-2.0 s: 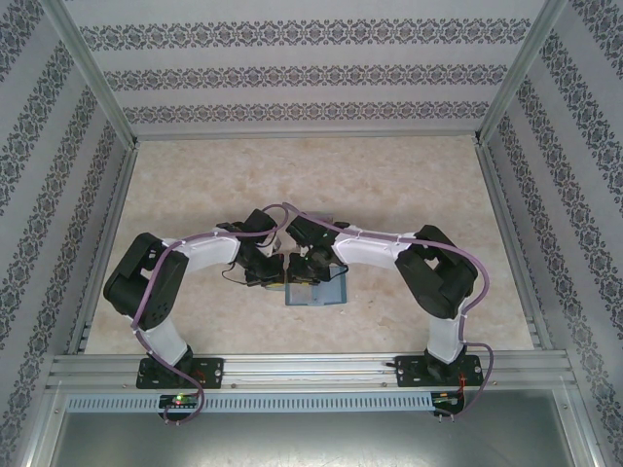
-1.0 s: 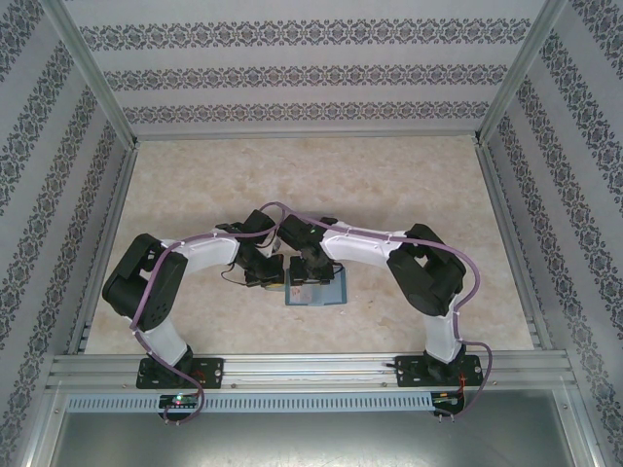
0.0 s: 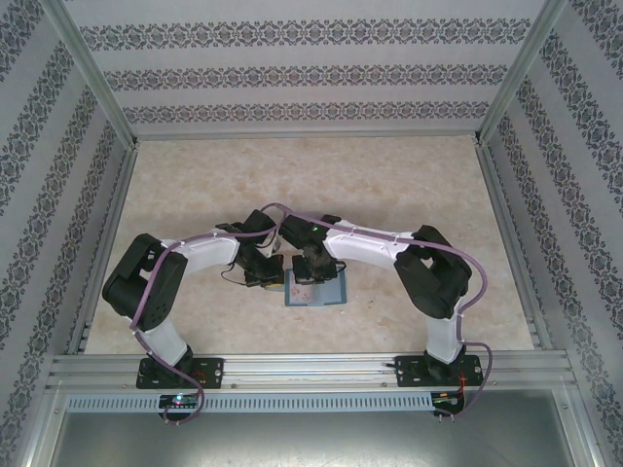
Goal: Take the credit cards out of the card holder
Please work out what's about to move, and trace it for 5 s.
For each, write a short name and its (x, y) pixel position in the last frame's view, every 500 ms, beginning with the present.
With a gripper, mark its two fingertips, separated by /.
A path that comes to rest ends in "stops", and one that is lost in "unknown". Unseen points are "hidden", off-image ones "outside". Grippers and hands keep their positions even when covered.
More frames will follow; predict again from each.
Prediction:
robot's left gripper: (285, 284)/(285, 284) (284, 284)/(284, 284) (283, 284)/(283, 284) (283, 282)/(283, 282) (285, 276)/(285, 276) (290, 278)/(290, 278) (295, 283)/(295, 283) (295, 283)/(295, 283) (295, 283)/(295, 283) (296, 281)/(296, 281) (299, 286)/(299, 286)
robot's right gripper: (306, 285)/(307, 285) (316, 286)/(322, 285) (330, 288)/(331, 288) (333, 286)/(343, 284) (317, 273)/(326, 272) (302, 281)/(309, 281) (301, 284)/(307, 285) (300, 286)/(306, 287) (304, 287)/(312, 287) stops

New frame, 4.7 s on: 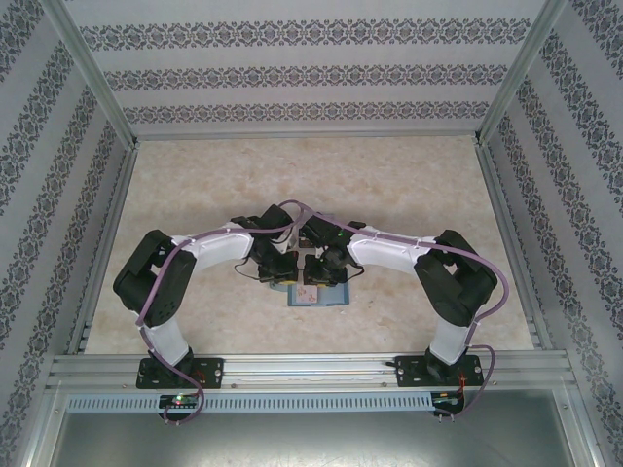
pink floral credit card: (307, 287) (307, 287) (307, 287) (307, 286) (308, 286) (319, 285) (325, 284) (324, 285) (323, 286) (324, 284) (326, 271)
robot's left gripper: (299, 282)/(299, 282) (300, 285)/(300, 285) (300, 286)/(300, 286) (300, 286)/(300, 286) (300, 286)/(300, 286) (300, 285)/(300, 285) (300, 285)/(300, 285) (300, 285)/(300, 285) (299, 283)/(299, 283) (298, 272)/(298, 272) (282, 270)/(282, 270)
robot's right gripper: (306, 286)/(314, 287) (308, 288)/(317, 289) (307, 288)/(314, 290) (309, 287)/(313, 288) (313, 285)/(314, 286) (324, 285)/(325, 285) (327, 281)/(328, 281) (324, 281)/(327, 281) (318, 281)/(322, 282) (322, 282)/(323, 282) (324, 267)/(324, 267)

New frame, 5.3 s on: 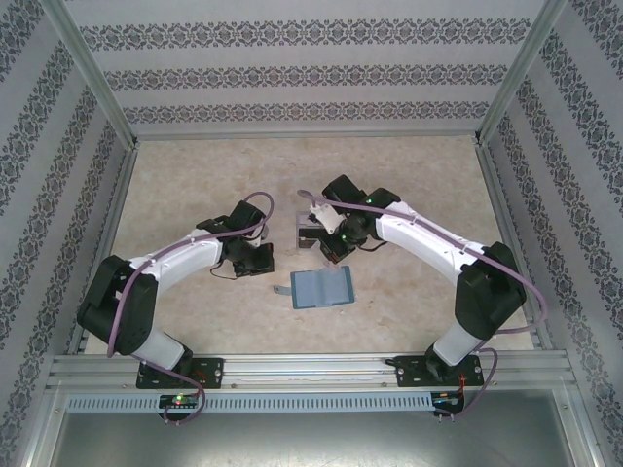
pink floral credit card: (325, 257) (319, 242) (319, 225) (317, 214) (317, 215) (316, 217) (316, 219) stops
robot's left gripper: (274, 270)/(274, 270) (266, 265)/(267, 265) (260, 263)/(260, 263) (257, 267)/(257, 267) (255, 267)/(256, 267) (256, 268)/(256, 268) (257, 267)/(257, 267) (258, 268)/(258, 268) (258, 268)/(258, 268) (243, 260)/(262, 256) (219, 244)/(251, 238)
robot's right gripper: (324, 256)/(324, 256) (321, 245)/(321, 244) (320, 226)/(320, 225) (314, 217)/(314, 217) (313, 218)/(313, 217) (313, 214)/(313, 213) (314, 217)/(314, 216) (312, 224)/(312, 224) (313, 226)/(314, 221) (331, 226)/(338, 205) (355, 239)/(374, 214)

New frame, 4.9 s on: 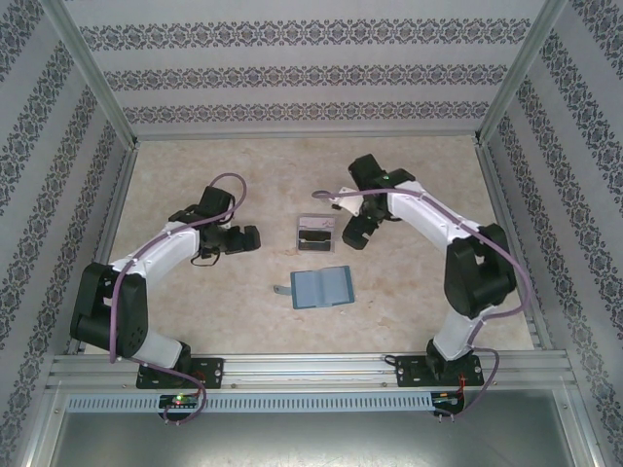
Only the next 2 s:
robot's left gripper: (225, 248)/(256, 242) (183, 232)/(217, 226) (177, 229)/(210, 225) (186, 218)/(219, 217) (198, 228)/(229, 234)
robot's right gripper: (351, 240)/(367, 213) (381, 225)/(412, 212) (398, 218)/(431, 215) (398, 213)/(431, 211) (398, 211)/(431, 209)

